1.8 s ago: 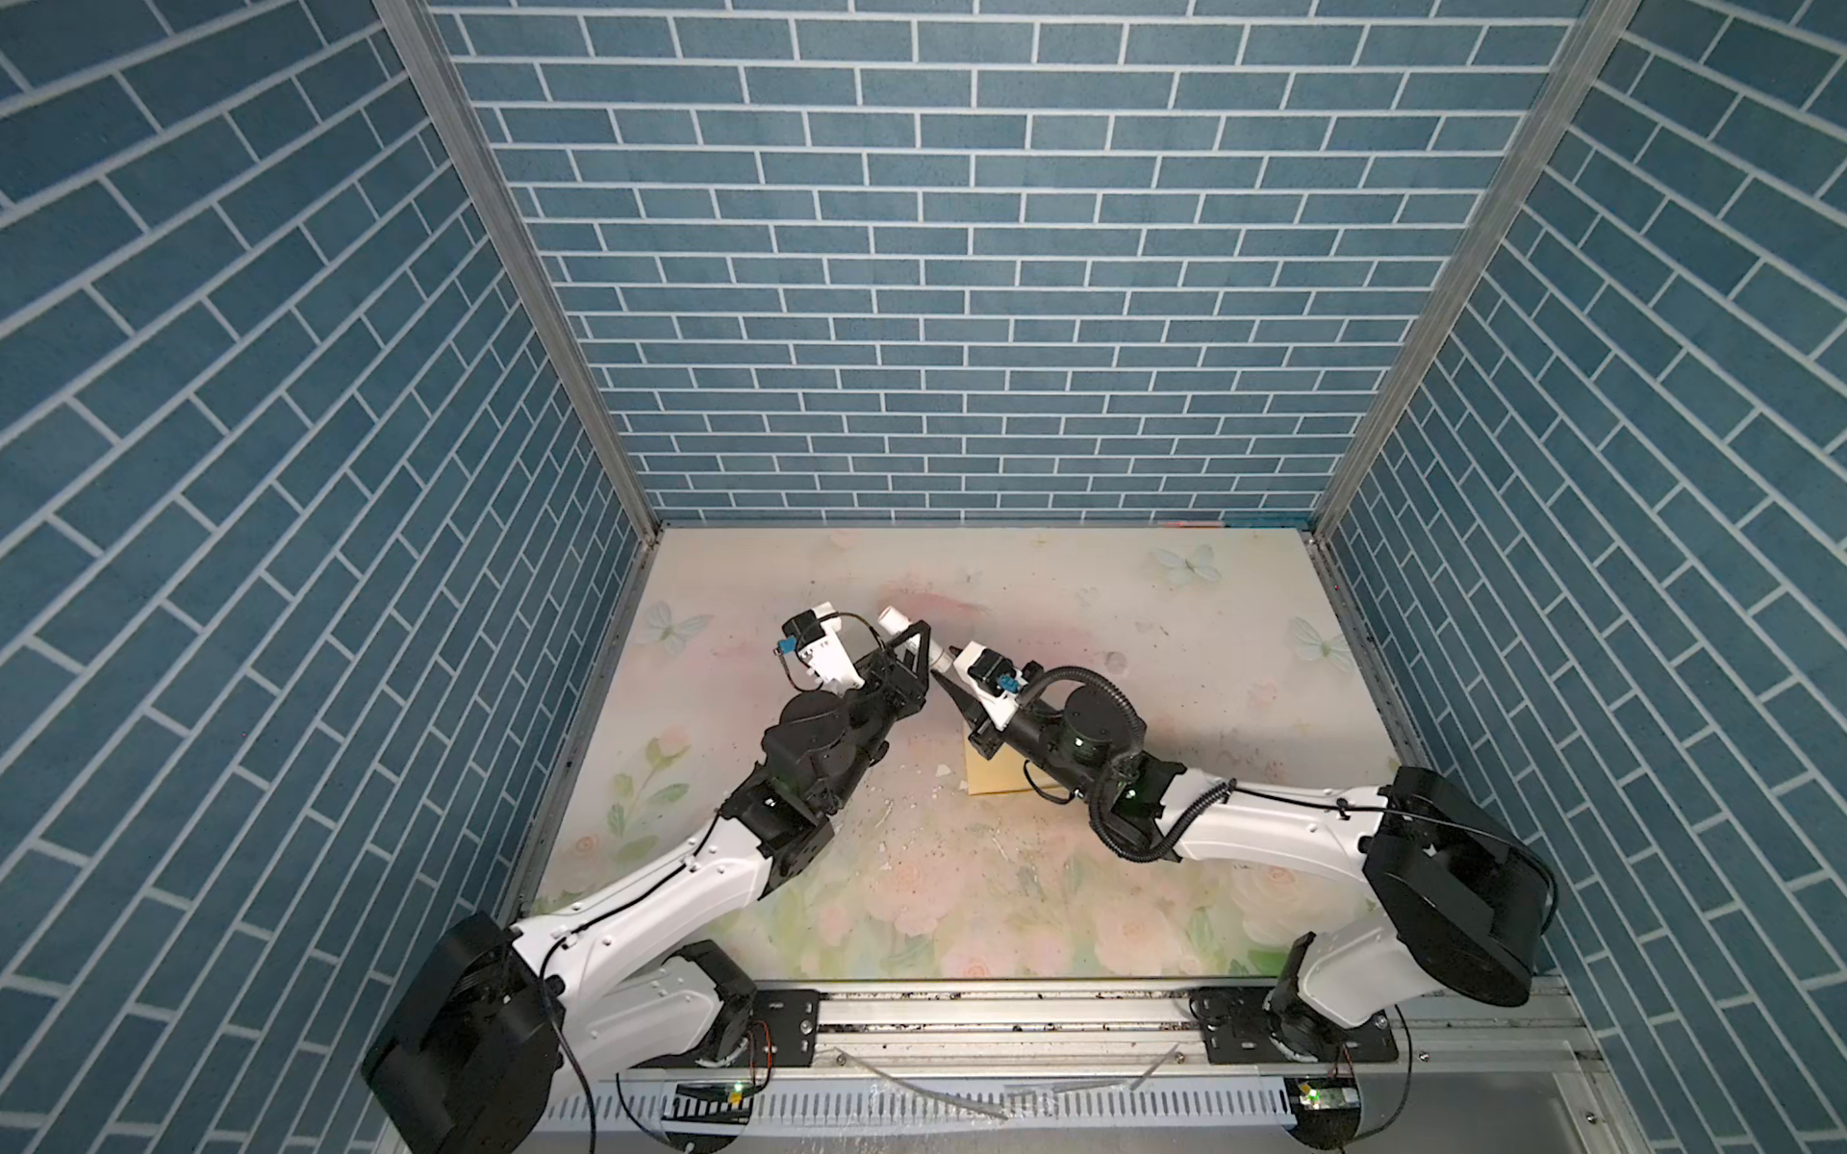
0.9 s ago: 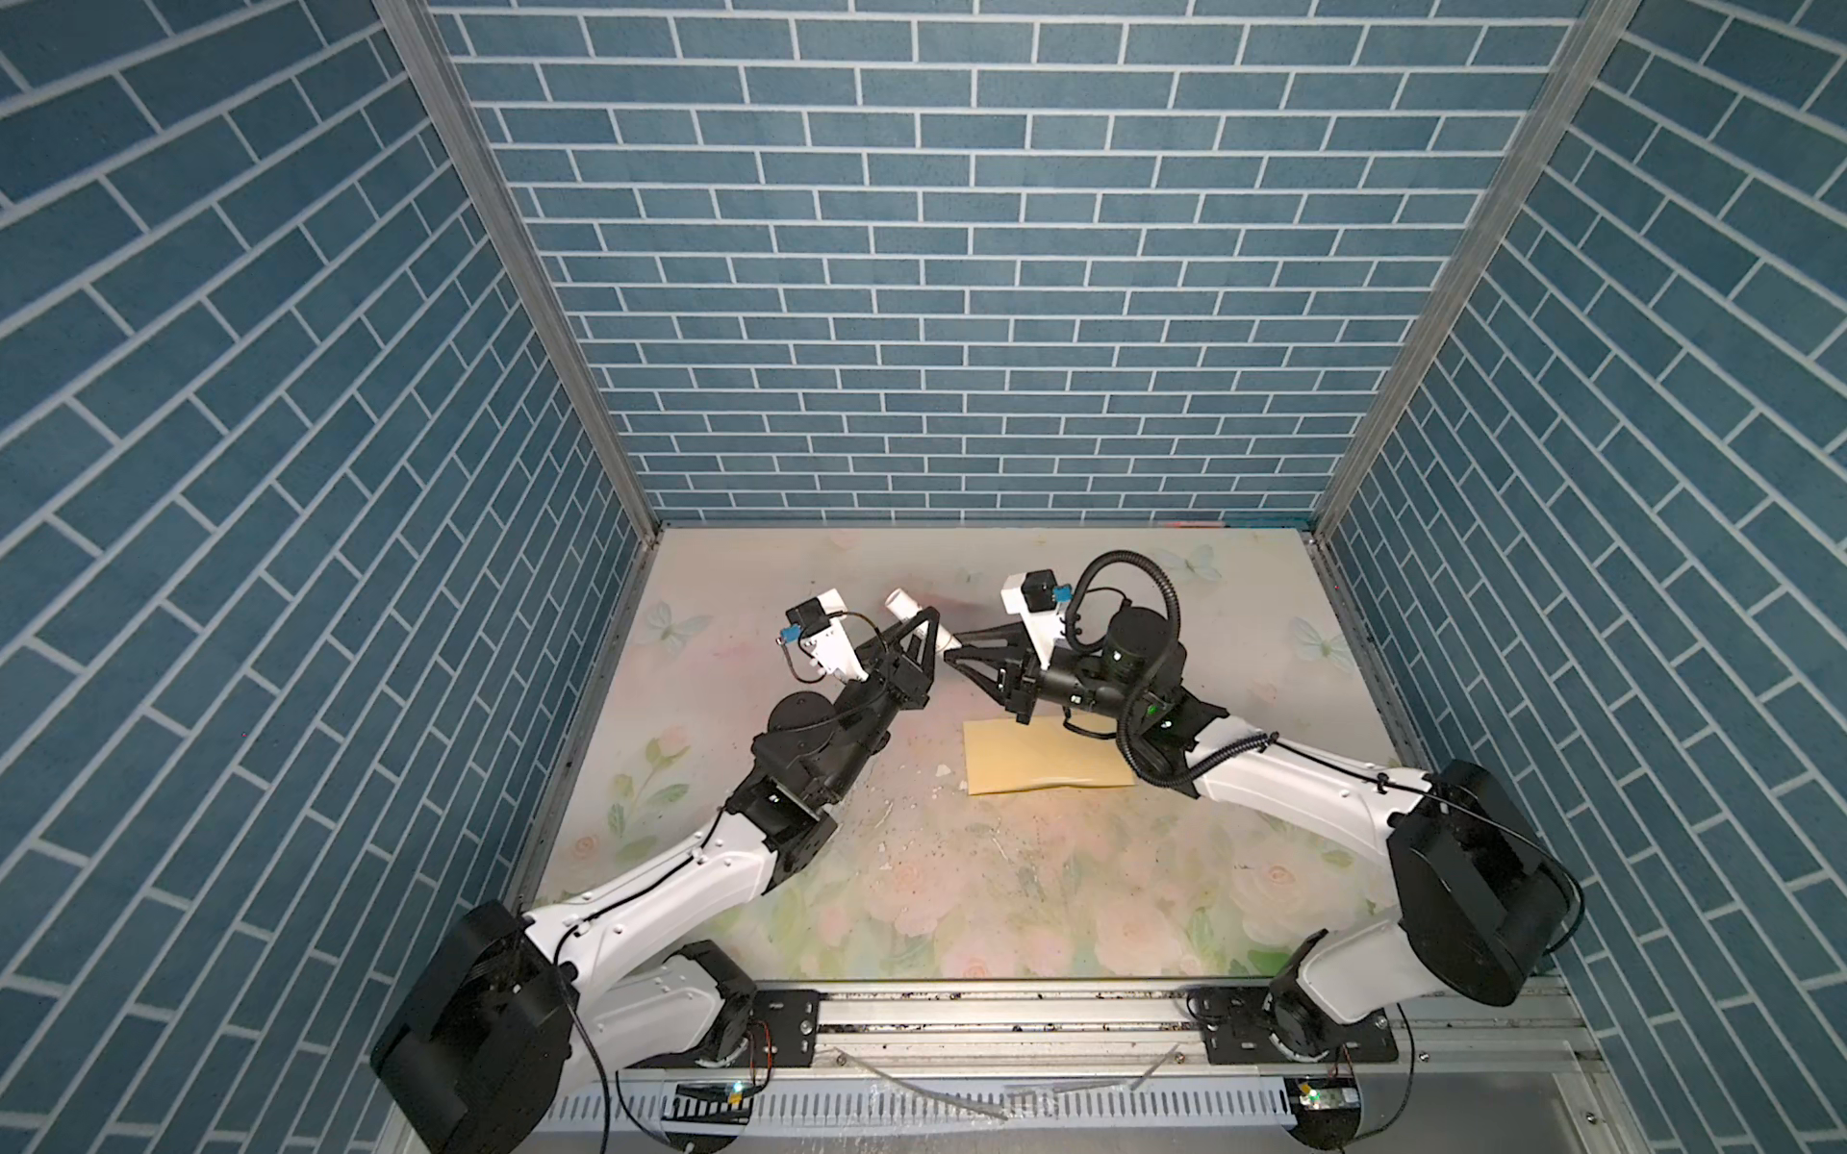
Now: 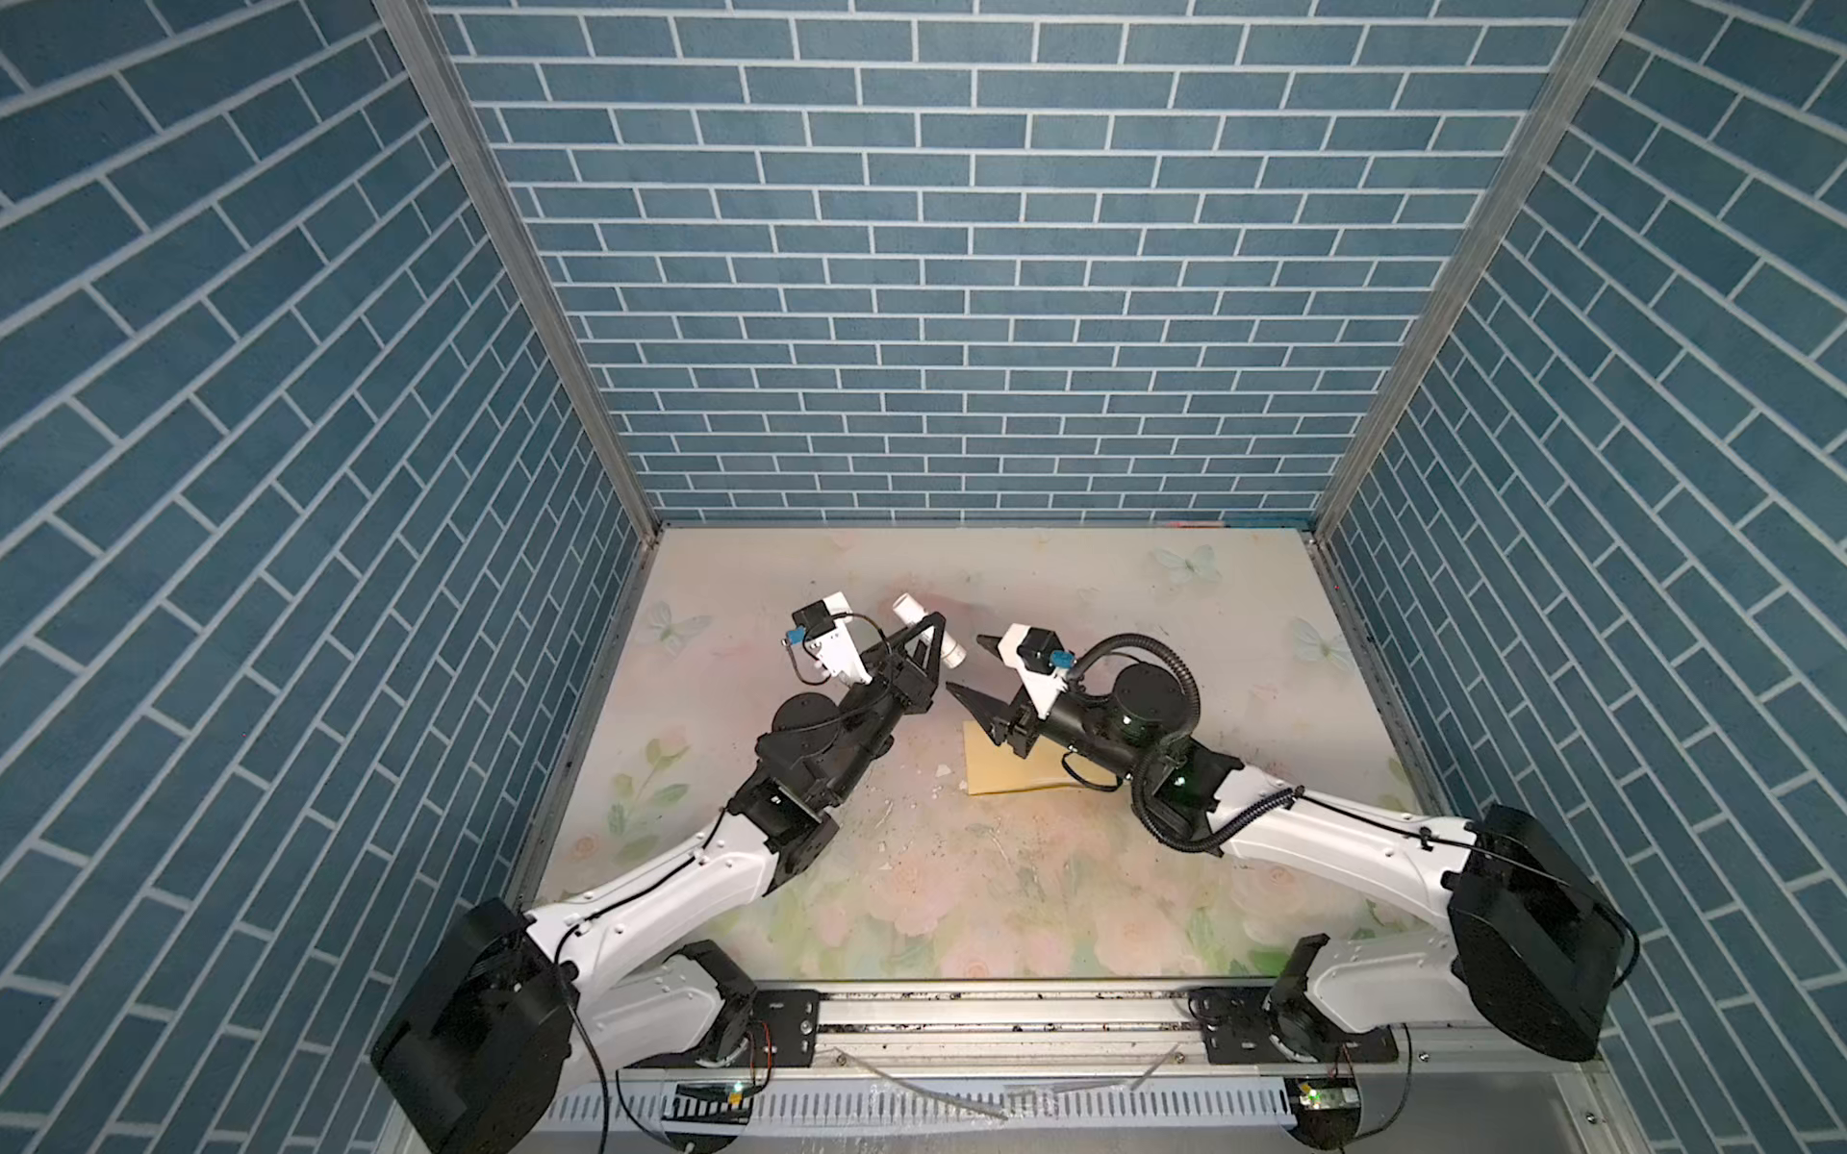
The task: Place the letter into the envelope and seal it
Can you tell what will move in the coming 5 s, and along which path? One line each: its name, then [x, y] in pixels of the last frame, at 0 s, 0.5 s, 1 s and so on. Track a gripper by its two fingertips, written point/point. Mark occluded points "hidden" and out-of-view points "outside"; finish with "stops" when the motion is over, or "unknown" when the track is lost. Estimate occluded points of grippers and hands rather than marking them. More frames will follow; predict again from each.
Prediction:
robot's right gripper: [950, 681]/[979, 640] [944, 670]/[968, 642] [947, 664]/[960, 649] [956, 651]/[962, 640] [958, 649]/[957, 641] [961, 669]/[990, 625] [947, 672]/[971, 642] [954, 661]/[967, 647] [962, 635]/[965, 627] [965, 629]/[966, 618] [955, 673]/[990, 625]

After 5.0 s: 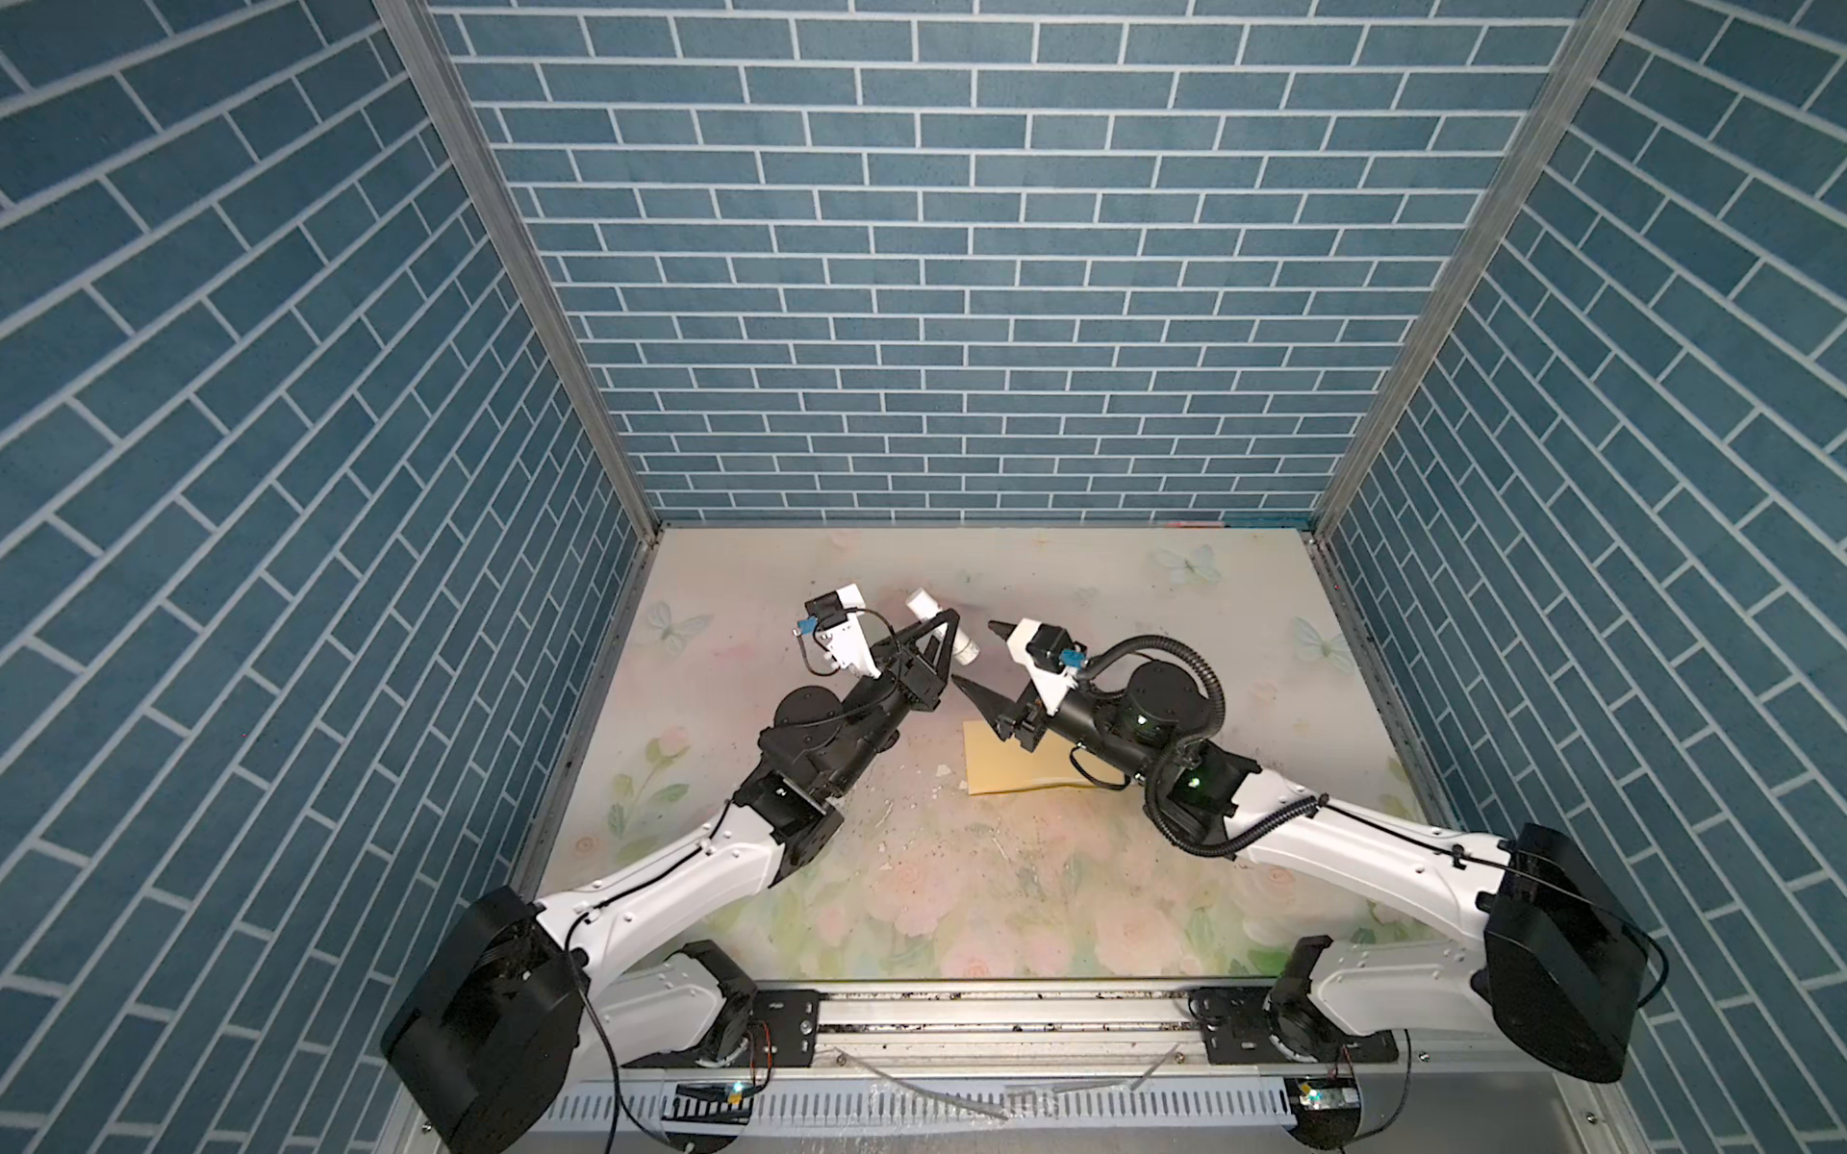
robot's right gripper: [955, 673]/[990, 625] [941, 668]/[971, 634] [954, 653]/[970, 637] [962, 649]/[974, 634] [960, 634]/[960, 628] [970, 642]/[994, 600] [955, 667]/[986, 630] [960, 654]/[976, 638] [969, 651]/[980, 637] [966, 628]/[966, 621] [975, 633]/[992, 597]

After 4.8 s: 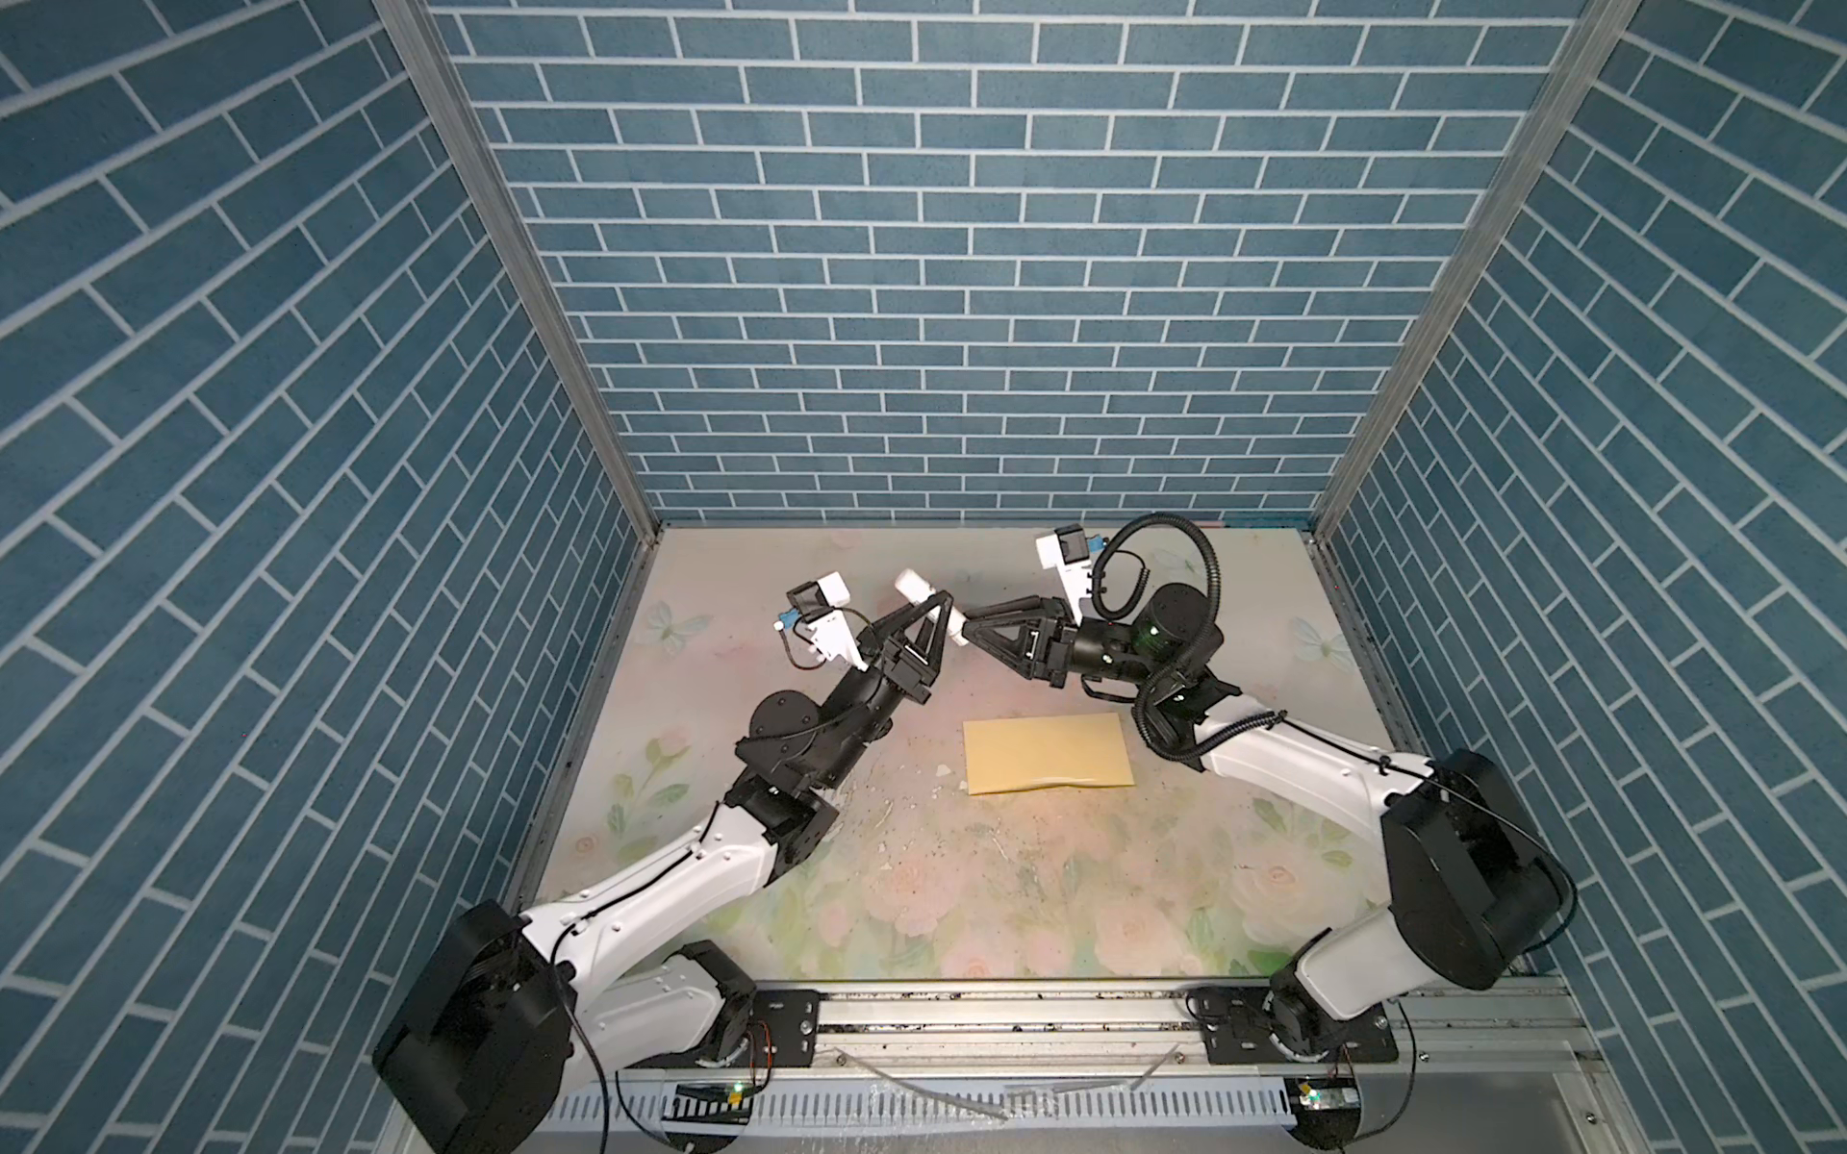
robot's right gripper: [966, 626]/[966, 617] [964, 687]/[1000, 626] [952, 672]/[977, 641] [962, 654]/[976, 639] [965, 642]/[974, 629] [966, 593]/[966, 593] [986, 632]/[1014, 594] [952, 676]/[984, 641] [960, 661]/[985, 636] stops

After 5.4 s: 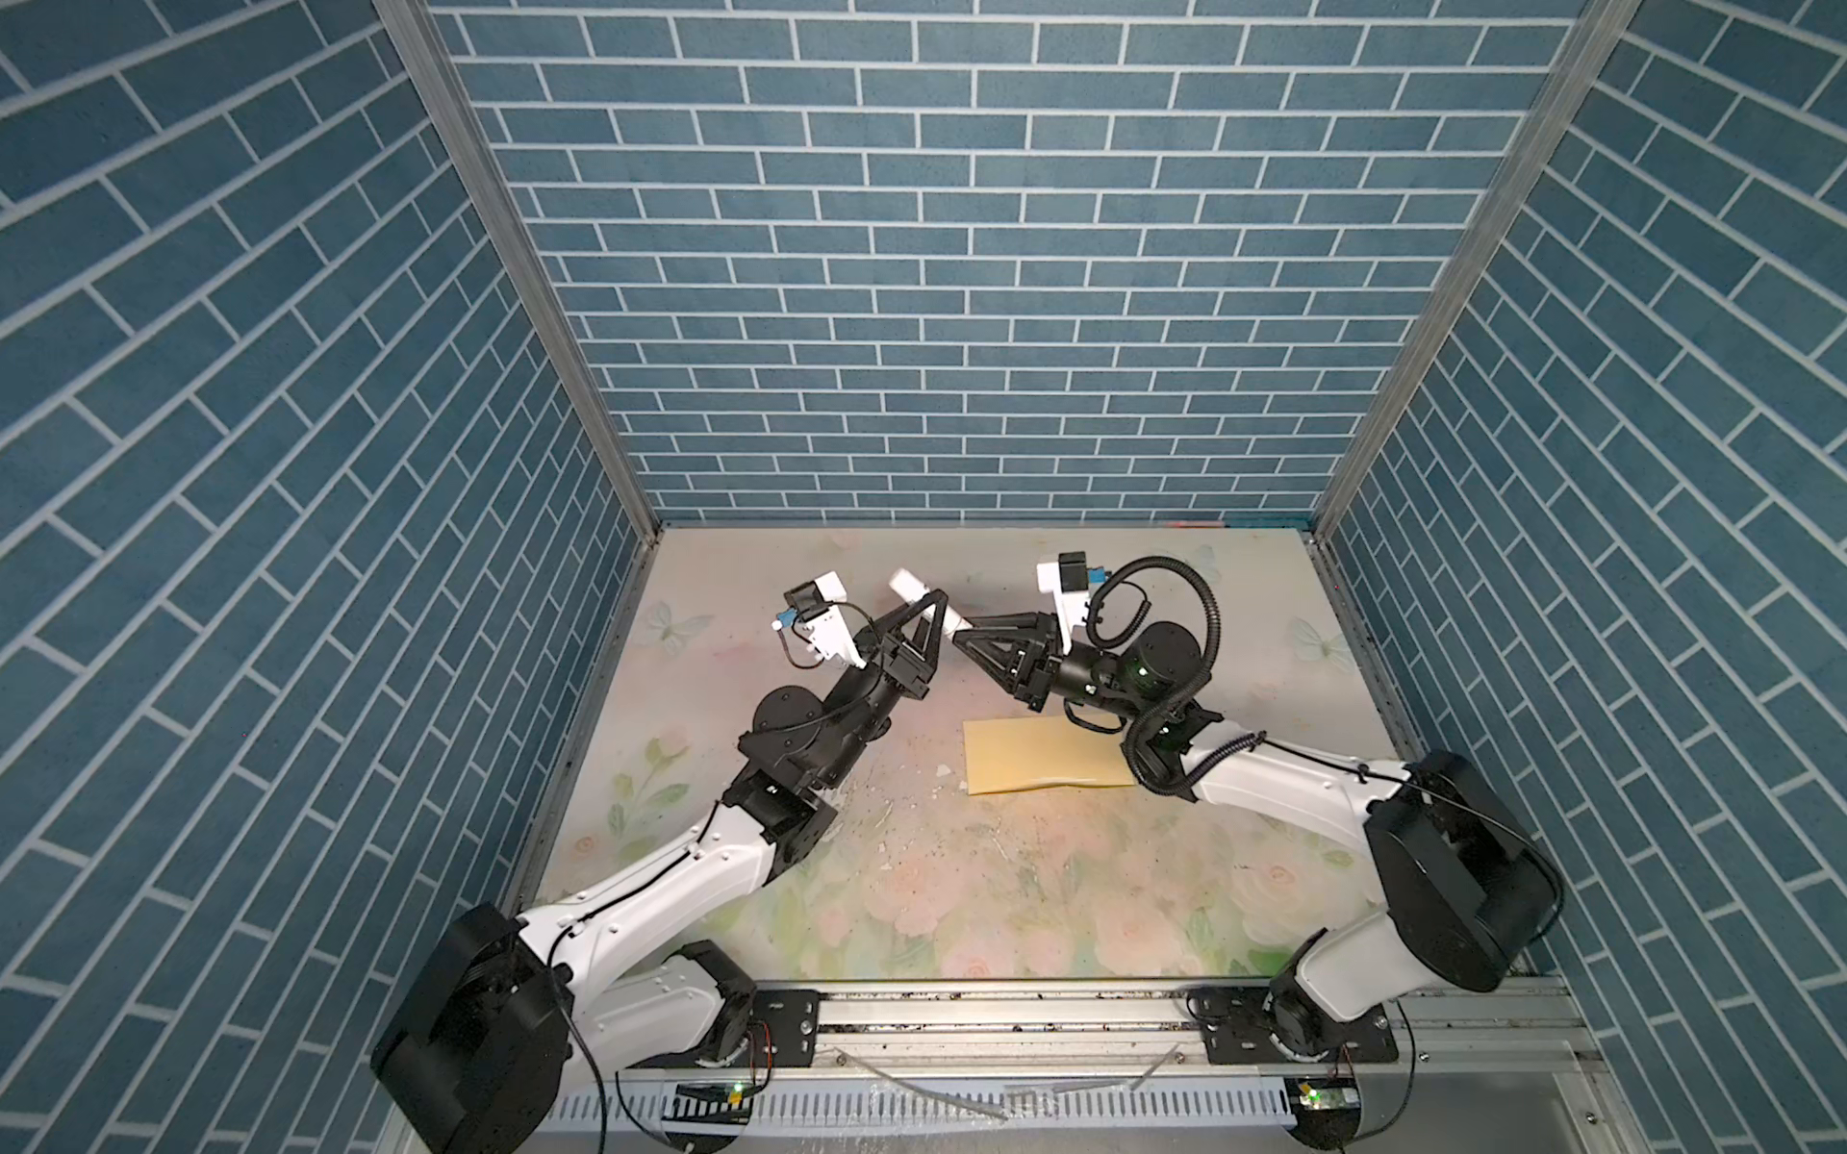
white glue stick: [929, 606] [923, 600] [937, 619] [955, 632] [959, 633] [961, 632] [1018, 621] [1036, 665] [1040, 696] stops
robot's left gripper: [936, 598]/[946, 597] [929, 593]/[939, 591] [941, 613]/[949, 606] [962, 633]/[966, 621] [966, 630]/[969, 618] [966, 629]/[969, 614] [926, 610]/[975, 611] [957, 639]/[1013, 705] [1009, 685]/[1035, 746] [1028, 713]/[1034, 734] [1027, 709]/[1037, 730]
robot's right gripper: [959, 630]/[961, 622] [955, 622]/[954, 618] [1006, 639]/[1032, 600] [964, 678]/[999, 634] [963, 649]/[986, 625] [965, 643]/[980, 628] [1018, 630]/[1035, 616] [1051, 651]/[1066, 639] [1033, 716]/[1043, 704] [1025, 719]/[1035, 706] [1021, 713]/[1046, 680]

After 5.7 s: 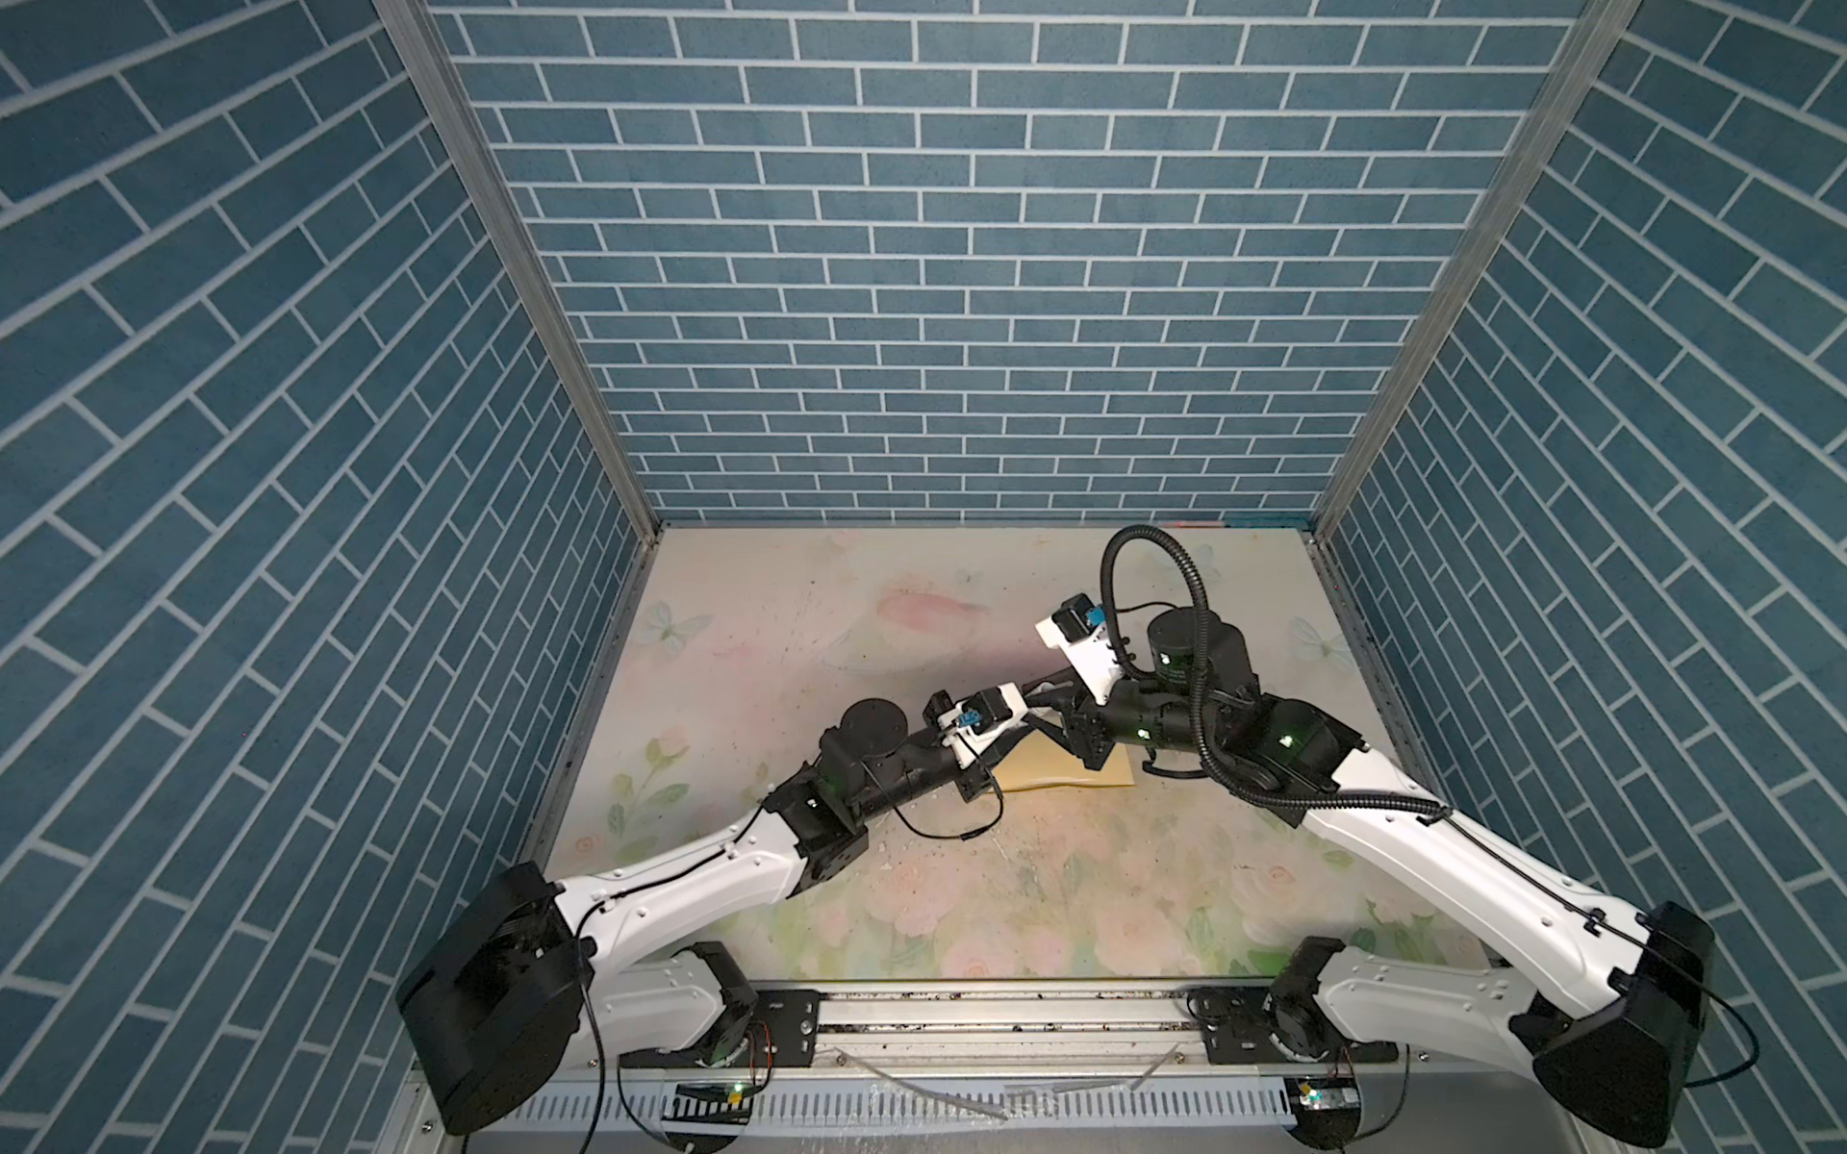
robot's left gripper: [1030, 702]/[1041, 722] [1001, 684]/[1032, 726] [984, 721]/[1012, 739] [999, 757]/[1019, 768] [1030, 795]/[1047, 805] [1027, 755]/[1037, 759] [1013, 759]/[1014, 759] [995, 780]/[996, 780] stops
robot's right gripper: [1012, 707]/[1022, 694] [1046, 683]/[1062, 674] [1084, 688]/[1101, 684] [1080, 700]/[1096, 697] [1088, 695]/[1104, 694] [1074, 692]/[1090, 691] [1042, 729]/[1058, 724] [1032, 740]/[1048, 735] [1029, 742]/[1044, 737] [1034, 735]/[1050, 729] [1046, 723]/[1062, 719]

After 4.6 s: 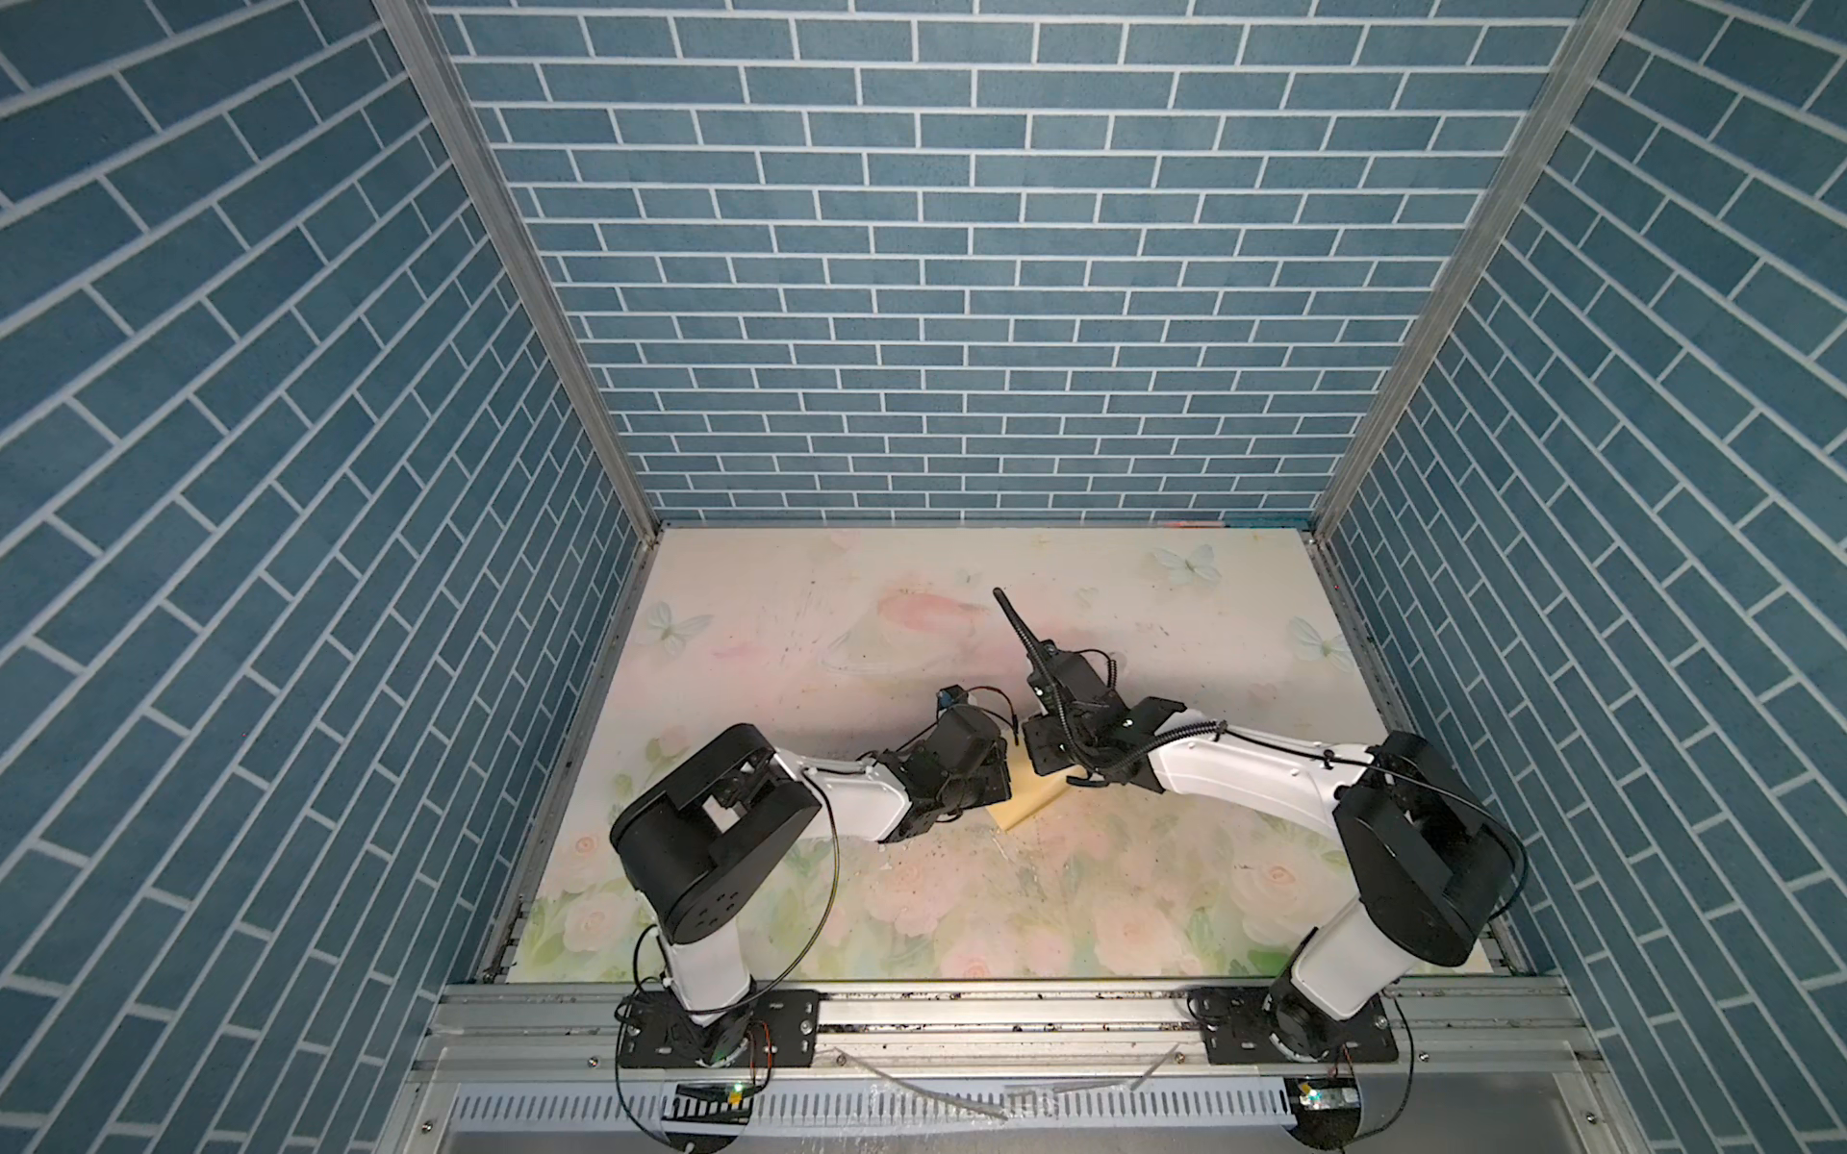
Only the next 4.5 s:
robot's right gripper: [1035, 733]/[1051, 728] [1050, 720]/[1066, 716] [1071, 707]/[1087, 704] [1057, 669]/[1072, 666] [1021, 706]/[1036, 701] [1021, 723]/[1036, 717] [1021, 732]/[1036, 726] [1022, 729]/[1037, 723] [1033, 720]/[1048, 714] [1057, 703]/[1072, 699]

